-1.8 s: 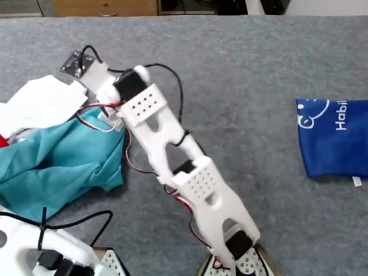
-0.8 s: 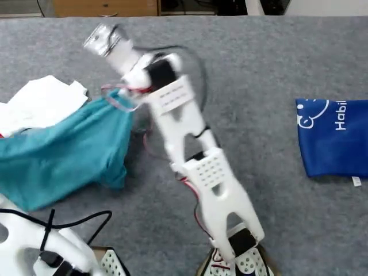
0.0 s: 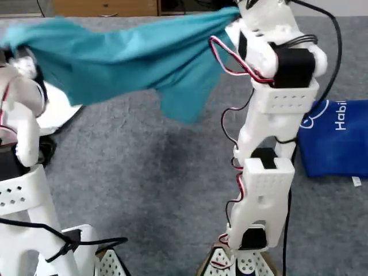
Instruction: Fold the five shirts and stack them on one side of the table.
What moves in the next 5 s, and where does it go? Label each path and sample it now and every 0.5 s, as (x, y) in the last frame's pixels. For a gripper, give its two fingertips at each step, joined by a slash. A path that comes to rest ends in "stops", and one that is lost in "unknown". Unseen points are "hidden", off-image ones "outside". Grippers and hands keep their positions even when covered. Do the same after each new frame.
teal T-shirt: (128, 60) (187, 94) (170, 128) (170, 127) stops
left gripper: (10, 48)/(18, 46) (70, 114)/(75, 115) (77, 128)/(98, 129) (74, 142)/(93, 143) (70, 156)/(88, 158) (67, 166)/(83, 169) (63, 165)/(78, 168) stops
right gripper: (233, 17)/(238, 13) (262, 20)/(269, 16) (217, 80)/(223, 76) (226, 106)/(230, 96) (234, 133)/(237, 117) (240, 155)/(243, 134) (240, 158)/(242, 140) (239, 156)/(241, 143) (238, 151)/(241, 144) (239, 151)/(241, 146) (251, 131)/(254, 126)

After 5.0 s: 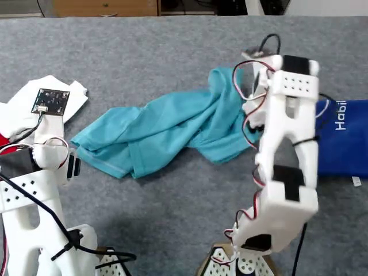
teal T-shirt: (172, 125) (185, 124) (211, 119) (212, 93) (191, 71) (162, 75) (155, 92) (190, 96) (232, 83) (276, 74) (331, 78)
left gripper: (61, 164)/(75, 168) (106, 165)/(119, 172) (114, 165)/(127, 171) (91, 154)/(105, 157) (45, 137)/(60, 135) (45, 139)/(59, 136) (46, 140)/(61, 138) (50, 141)/(66, 139) (52, 141)/(67, 140) (47, 141)/(62, 140) (46, 143)/(61, 141)
right gripper: (251, 131)/(254, 126) (280, 113)/(283, 108) (301, 70)/(308, 64) (275, 20)/(287, 13) outside outside (209, 33)/(215, 30) outside outside outside outside

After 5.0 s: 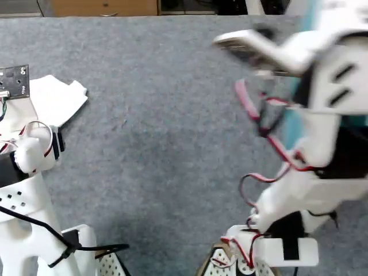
teal T-shirt: (331, 78) (197, 99) (187, 103) (207, 107) (215, 111) (217, 112) (228, 107) (213, 97) (184, 107) (169, 118) (163, 118)
left gripper: (46, 143)/(61, 141) (46, 143)/(61, 141) (70, 146)/(85, 149) (117, 153)/(132, 158) (169, 168)/(182, 178) (185, 178)/(192, 185) (166, 143)/(171, 146) (98, 99)/(103, 101) (63, 96)/(69, 97) (76, 106)/(83, 109) (74, 90)/(91, 91)
right gripper: outside (209, 18)/(216, 16) (249, 23)/(256, 20) (293, 48)/(298, 44) (307, 62)/(312, 58) (311, 65)/(315, 61) (328, 62)/(333, 57) (339, 65)/(345, 60) (307, 79)/(313, 73) (265, 91)/(270, 86) (252, 88)/(257, 82)

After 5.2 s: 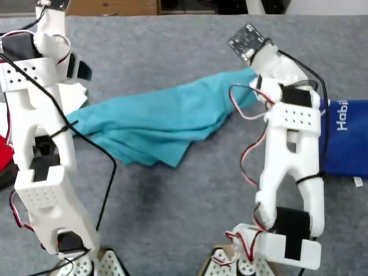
teal T-shirt: (161, 117) (160, 117) (160, 117) (160, 118) (160, 118) (160, 118) (160, 118) (160, 118) (160, 118) (164, 116) (172, 114)
left gripper: (67, 76)/(90, 75) (135, 130)/(155, 139) (168, 160)/(185, 170) (167, 159)/(182, 168) (167, 159)/(178, 167) (167, 158)/(176, 165) (166, 157)/(175, 165) (165, 156)/(175, 165) (166, 156)/(173, 163) (165, 141)/(170, 144) (129, 102)/(135, 104)
right gripper: (252, 83)/(257, 78) (258, 82)/(263, 77) (259, 83)/(263, 78) (259, 85)/(264, 79) (259, 85)/(264, 80) (260, 85)/(265, 80) (261, 86)/(266, 81) (263, 86)/(267, 81) (263, 86)/(267, 81) (269, 85)/(273, 80) (286, 85)/(291, 80)

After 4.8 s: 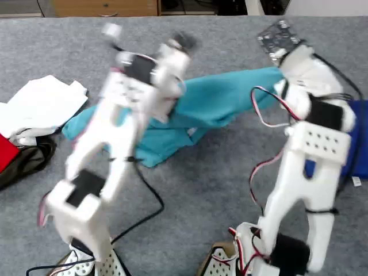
teal T-shirt: (170, 114) (175, 115) (167, 104) (180, 119) (198, 143) (199, 159) (200, 175) (193, 162) (189, 138) (191, 125) (193, 109)
left gripper: (163, 116)/(168, 119) (77, 82)/(85, 82) (15, 45)/(26, 49) (3, 58)/(15, 64) (2, 84)/(14, 91) (8, 108)/(20, 115) (15, 131)/(26, 139) (49, 123)/(59, 129) (88, 97)/(93, 99) (102, 73)/(107, 75) (104, 62)/(109, 64)
right gripper: (278, 83)/(282, 78) (297, 90)/(304, 83) (316, 50)/(329, 45) (340, 49)/(349, 43) (365, 61)/(367, 53) (362, 82)/(367, 76) (360, 102)/(367, 99) (316, 72)/(329, 65) (272, 35)/(281, 30) (262, 13)/(269, 8) (259, 5)/(266, 1)

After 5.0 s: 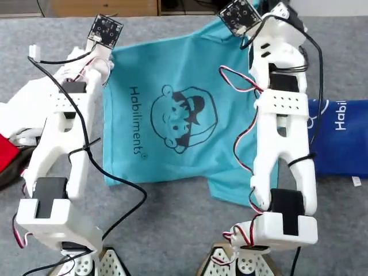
teal T-shirt: (193, 109) (192, 137) (194, 145) (194, 148) stops
left gripper: (104, 62)/(109, 64) (103, 110)/(108, 113) (112, 140)/(116, 143) (108, 147)/(113, 149) (105, 160)/(110, 162) (105, 165)/(109, 168) (105, 168)/(110, 171) (102, 154)/(110, 159) (101, 137)/(112, 142) (110, 124)/(122, 126) (106, 128)/(117, 130)
right gripper: (259, 5)/(266, 1) (262, 79)/(267, 75) (261, 127)/(266, 123) (256, 161)/(261, 157) (260, 176)/(265, 171) (263, 178)/(268, 173) (266, 177)/(270, 172) (272, 165)/(278, 157) (271, 145)/(280, 134) (249, 107)/(259, 100) (253, 105)/(262, 98)

